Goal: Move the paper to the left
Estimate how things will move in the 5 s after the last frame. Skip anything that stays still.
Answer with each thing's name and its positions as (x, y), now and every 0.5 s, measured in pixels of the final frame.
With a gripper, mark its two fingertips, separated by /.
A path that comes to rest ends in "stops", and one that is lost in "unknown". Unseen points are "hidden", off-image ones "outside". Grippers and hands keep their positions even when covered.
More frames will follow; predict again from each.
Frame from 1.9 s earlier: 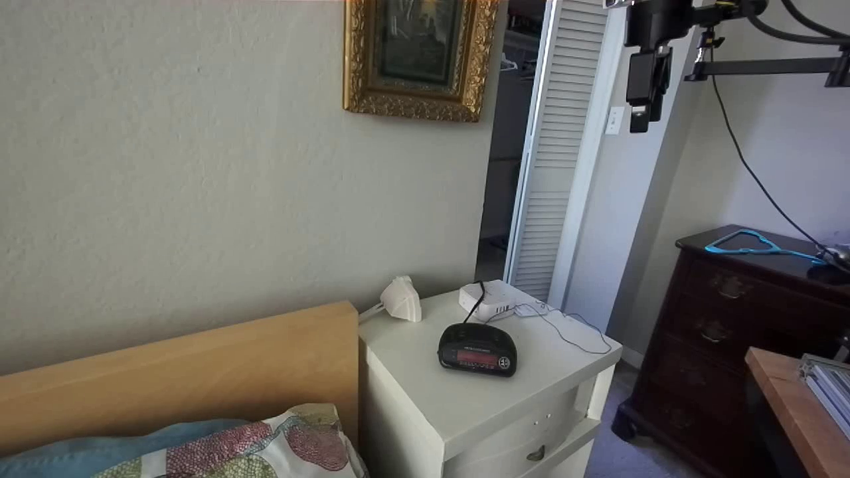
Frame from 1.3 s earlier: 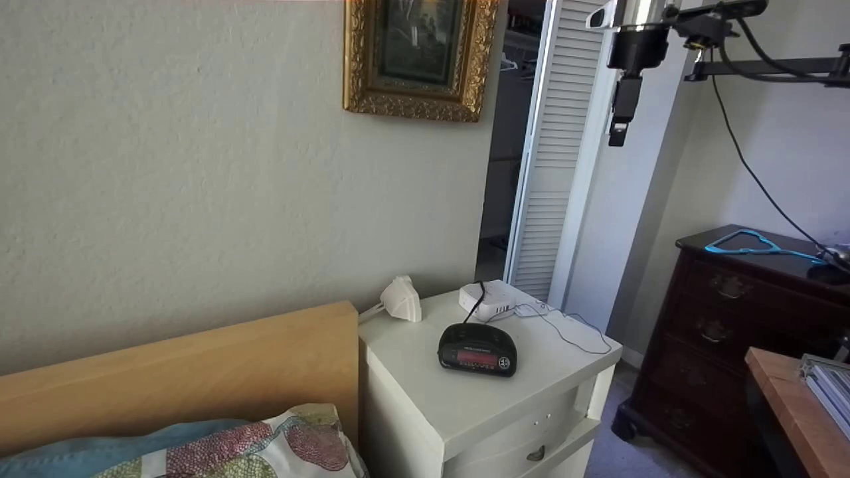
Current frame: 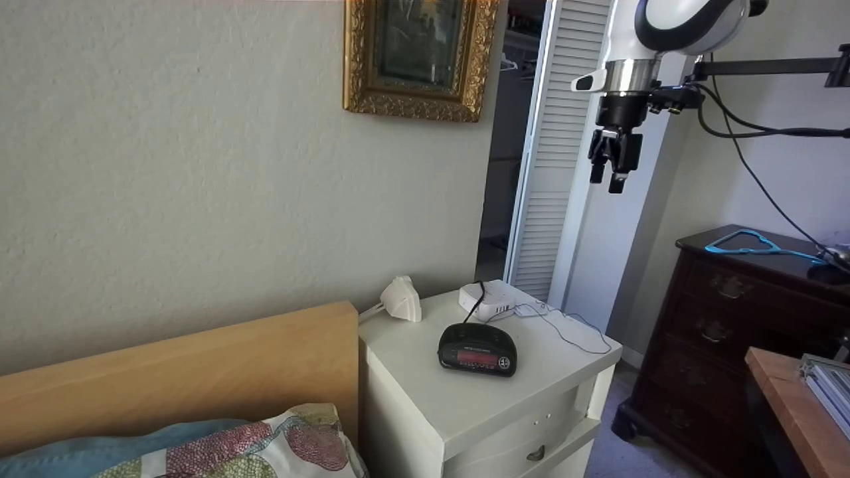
gripper: (597, 184)/(615, 193) (590, 215)/(615, 223) (563, 236)/(589, 246) (548, 255)/(570, 270) (548, 275)/(571, 290) (545, 276)/(568, 292) (537, 282)/(560, 299) (528, 289)/(553, 305) (524, 298)/(551, 314) (521, 304)/(547, 319) (520, 303)/(545, 319)

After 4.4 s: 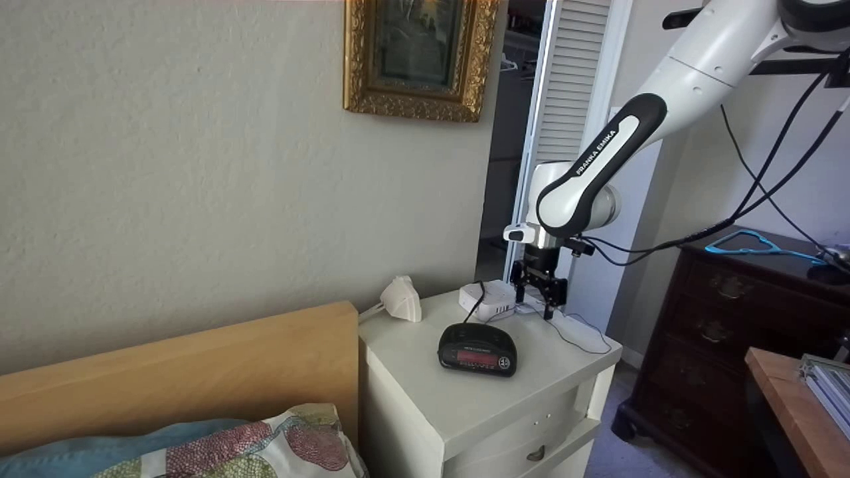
crumpled white paper: (533, 309) (533, 309) (529, 307) (526, 304) (523, 297) (517, 275) (498, 273) (476, 285) (465, 302) (455, 308) (446, 314)
gripper: (521, 304)/(548, 319) (520, 303)/(546, 319) (520, 304)/(536, 314) (524, 307)/(527, 308) (523, 300)/(525, 302) (520, 277)/(522, 278) (499, 276)/(501, 278) (475, 287)/(478, 289) (465, 306)/(468, 308) (454, 310)/(457, 311) (443, 311)/(453, 316)

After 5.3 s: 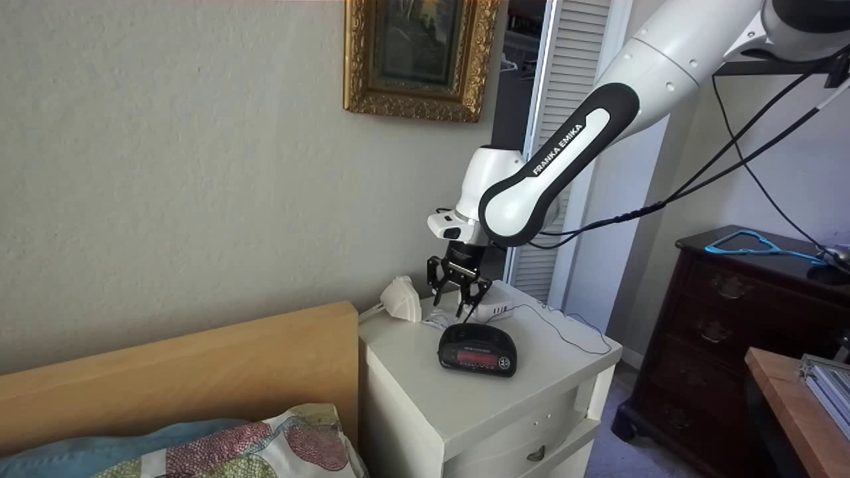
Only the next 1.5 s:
gripper: (438, 305)/(458, 315) (437, 282)/(469, 300) (455, 265)/(481, 283) (474, 248)/(486, 268)

